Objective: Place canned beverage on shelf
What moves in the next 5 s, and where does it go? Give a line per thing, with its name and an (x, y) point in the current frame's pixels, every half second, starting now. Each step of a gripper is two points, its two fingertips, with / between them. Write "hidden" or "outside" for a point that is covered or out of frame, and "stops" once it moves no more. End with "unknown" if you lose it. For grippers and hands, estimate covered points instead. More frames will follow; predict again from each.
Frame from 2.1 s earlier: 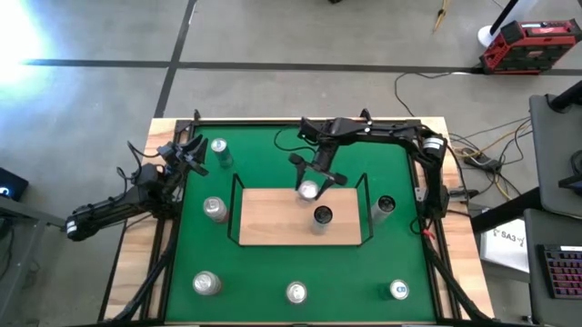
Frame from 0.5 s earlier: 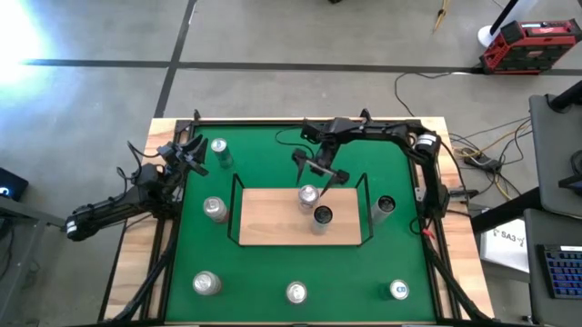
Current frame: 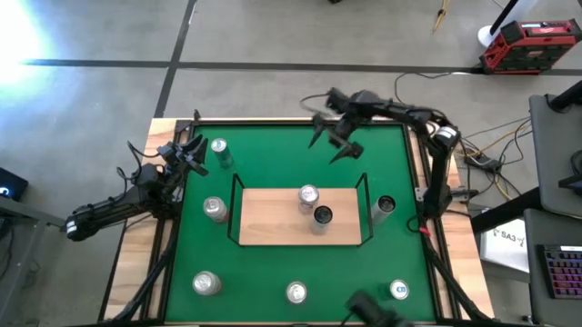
black-topped slim can: (382, 210) (382, 210) (382, 210) (382, 210) (382, 210) (382, 210) (382, 210) (381, 209) (380, 202) (380, 175) (371, 149)
robot's right gripper: (312, 143)/(330, 160) (356, 141)/(371, 157) (381, 165)/(390, 182) (392, 178)/(397, 194) (385, 182)/(400, 202) (377, 191)/(394, 210) (371, 196)/(389, 213) (372, 198)/(385, 211) (372, 191)/(382, 204) (377, 161)/(378, 176) (370, 134)/(370, 149)

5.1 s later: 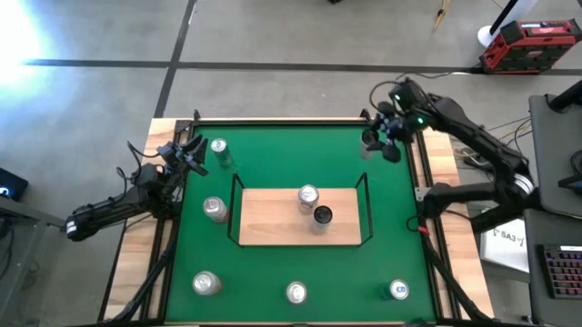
black-topped slim can: (368, 144) (343, 153) (343, 179) (341, 193) (339, 197) stops
robot's right gripper: (364, 130)/(366, 145) (338, 139)/(347, 152) (336, 170)/(349, 181) (332, 186)/(347, 195) (329, 188)/(345, 197) (328, 186)/(349, 198) (347, 160)/(364, 175) (382, 170)/(394, 188) (396, 201)/(406, 218) (383, 214)/(394, 231) (378, 222)/(391, 241)

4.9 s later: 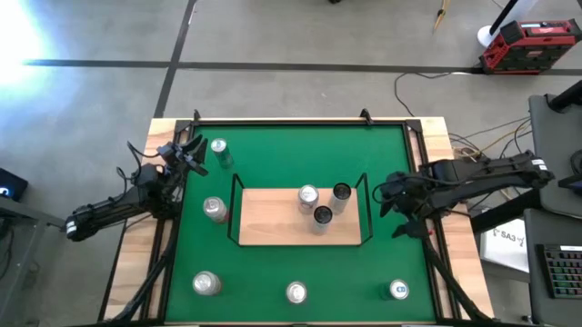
robot's right gripper: (378, 219)/(390, 238) (380, 208)/(396, 228) (378, 209)/(379, 199) (391, 227)/(377, 204) (396, 228)/(382, 204) (392, 242)/(385, 222) (393, 255)/(389, 235) (389, 260)/(385, 239) (367, 240)/(371, 219) (359, 217)/(372, 205) (353, 217)/(362, 198)

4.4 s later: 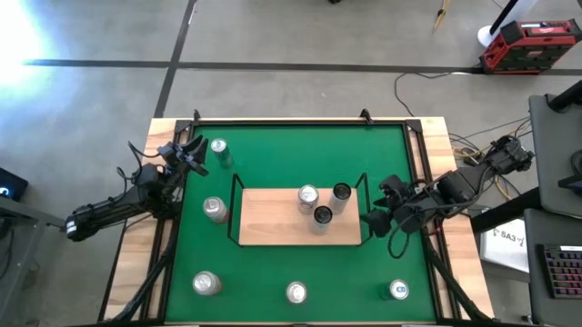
robot's right gripper: (359, 217)/(372, 204) (357, 212)/(366, 195) (347, 203)/(358, 183) (339, 196)/(356, 180) (336, 198)/(353, 182) (331, 202)/(347, 186) (332, 201)/(348, 185) (331, 201)/(346, 185) (334, 198)/(344, 187) (341, 204)/(347, 190) (347, 217)/(346, 201)

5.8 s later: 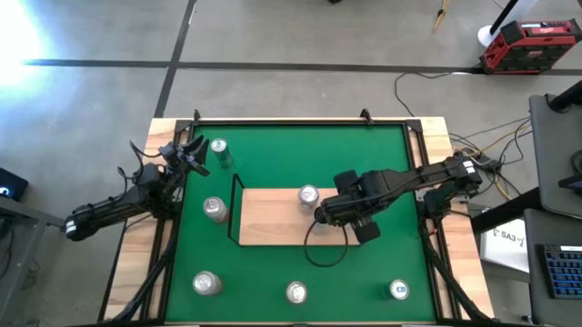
robot's right gripper: (349, 218)/(343, 202) (350, 211)/(339, 196) (349, 207)/(338, 193) (346, 206)/(334, 193) (346, 204)/(335, 192) (345, 206)/(332, 191) (345, 207)/(333, 191) (339, 208)/(334, 190) (343, 204)/(335, 190) (348, 197)/(337, 185) (348, 200)/(336, 185)

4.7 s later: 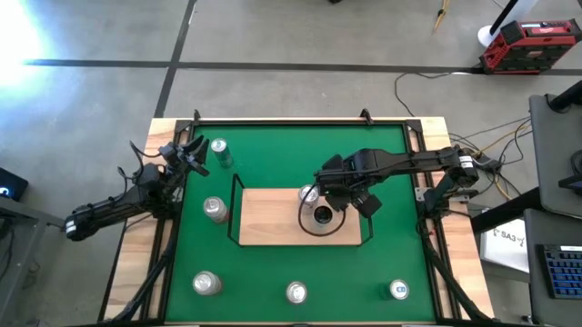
robot's right gripper: (348, 198)/(337, 185) (348, 201)/(336, 185) (348, 199)/(338, 181) (330, 224)/(326, 202) (321, 231)/(324, 210) (323, 229)/(324, 207) (321, 226)/(322, 205) (321, 228)/(322, 208) (320, 228)/(322, 211) (322, 228)/(332, 214) (332, 226)/(342, 213)

